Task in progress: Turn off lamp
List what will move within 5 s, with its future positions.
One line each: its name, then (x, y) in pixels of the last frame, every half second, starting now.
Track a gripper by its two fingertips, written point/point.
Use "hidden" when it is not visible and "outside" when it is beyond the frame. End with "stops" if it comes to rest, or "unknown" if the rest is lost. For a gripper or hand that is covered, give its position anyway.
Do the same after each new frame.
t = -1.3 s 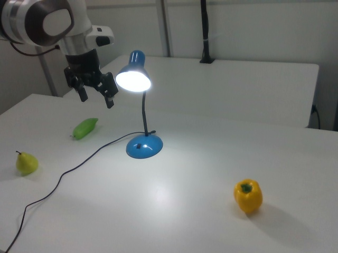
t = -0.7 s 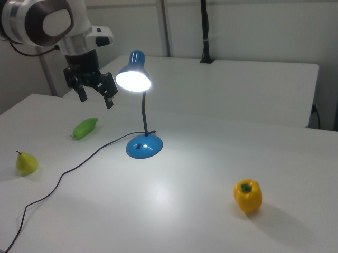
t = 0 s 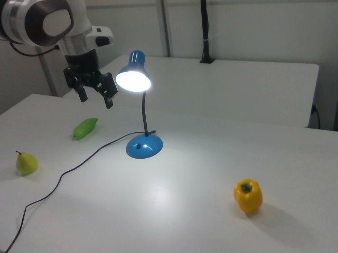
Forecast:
gripper: (114, 107)/(92, 102) (110, 106)/(97, 103) (100, 107)/(99, 107) (95, 109)/(94, 109) (99, 124)/(99, 124) (115, 148)/(115, 148) (133, 154)/(133, 154) (145, 147)/(145, 147) (148, 145)/(148, 144) (143, 146)/(142, 146) (143, 146)/(143, 146)

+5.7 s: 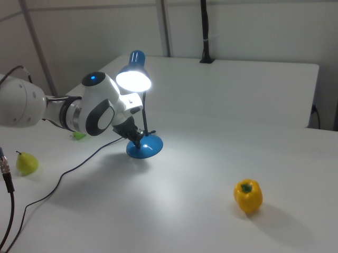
gripper: (144, 145)/(144, 145) (144, 145)/(144, 145) (146, 148)/(146, 148) (146, 149)/(145, 149) (142, 157)/(142, 157) (135, 160)/(135, 160) (123, 148)/(118, 147) (114, 120)/(90, 113) (104, 106)/(84, 97) (90, 101)/(70, 92) (87, 106)/(65, 100)

